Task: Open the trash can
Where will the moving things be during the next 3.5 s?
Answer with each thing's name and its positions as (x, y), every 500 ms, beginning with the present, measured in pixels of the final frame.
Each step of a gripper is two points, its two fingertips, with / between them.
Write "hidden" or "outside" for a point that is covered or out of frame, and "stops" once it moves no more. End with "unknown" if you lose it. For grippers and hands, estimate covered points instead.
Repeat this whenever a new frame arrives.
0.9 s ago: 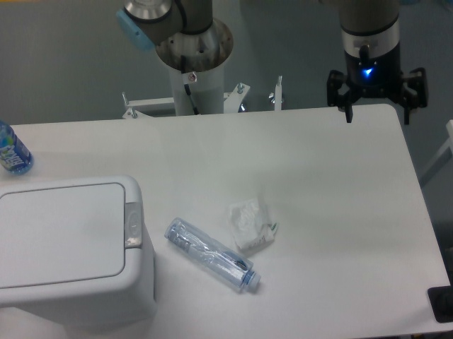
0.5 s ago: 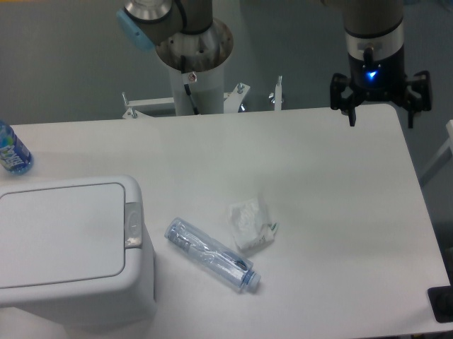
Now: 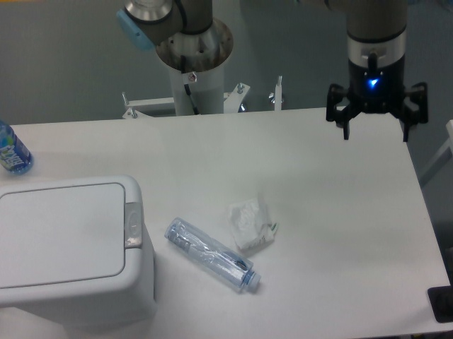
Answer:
white trash can lid: (61, 235) (61, 235) (61, 235) (61, 235) (61, 235) (61, 235) (61, 235) (4, 230)
gripper: (407, 135)/(352, 133) (364, 175)/(309, 179) (275, 210)/(222, 214) (228, 220)/(173, 224) (205, 225)/(150, 228) (198, 227)/(143, 229) stops

